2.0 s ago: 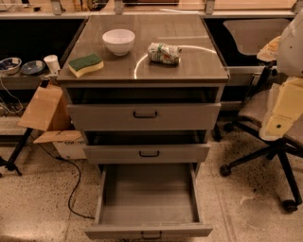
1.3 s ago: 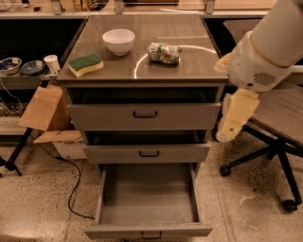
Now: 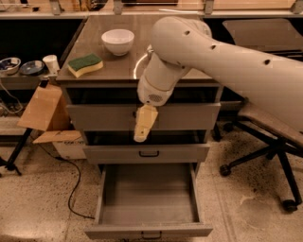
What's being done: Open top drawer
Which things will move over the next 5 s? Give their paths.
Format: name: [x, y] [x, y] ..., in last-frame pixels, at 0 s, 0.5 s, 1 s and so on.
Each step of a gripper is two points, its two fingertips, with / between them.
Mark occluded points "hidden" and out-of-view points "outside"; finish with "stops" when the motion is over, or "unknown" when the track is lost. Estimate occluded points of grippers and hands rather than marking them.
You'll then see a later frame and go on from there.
grey drawer with black handle: [144, 107] [144, 107] [144, 107] [144, 107] [144, 107] [144, 108] [144, 110] [144, 113] [144, 116] [144, 120] [143, 124]
robot gripper with yellow fingers: [139, 140]/[144, 112] [135, 138]/[142, 113] [130, 137]/[139, 113] [128, 136]/[138, 114] [126, 135]/[137, 114] [131, 138]/[142, 116] [134, 139]/[145, 117] [144, 144]/[157, 121] [154, 148]/[168, 126] [165, 152]/[183, 130] [179, 155]/[203, 135]

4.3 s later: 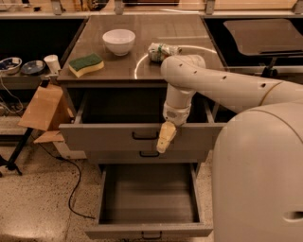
grey drawer with black handle: [144, 119] [144, 123] [143, 125] [143, 127] stops
robot gripper with yellow fingers: [160, 151]/[176, 129] [175, 154]/[196, 133] [181, 154]/[206, 134] [183, 150]/[208, 131] [182, 144]/[207, 123] [179, 138]/[200, 115] [174, 135]/[185, 122] [167, 131]/[171, 128] [163, 130]/[166, 128] [167, 136]/[170, 133] [171, 141]/[175, 139]

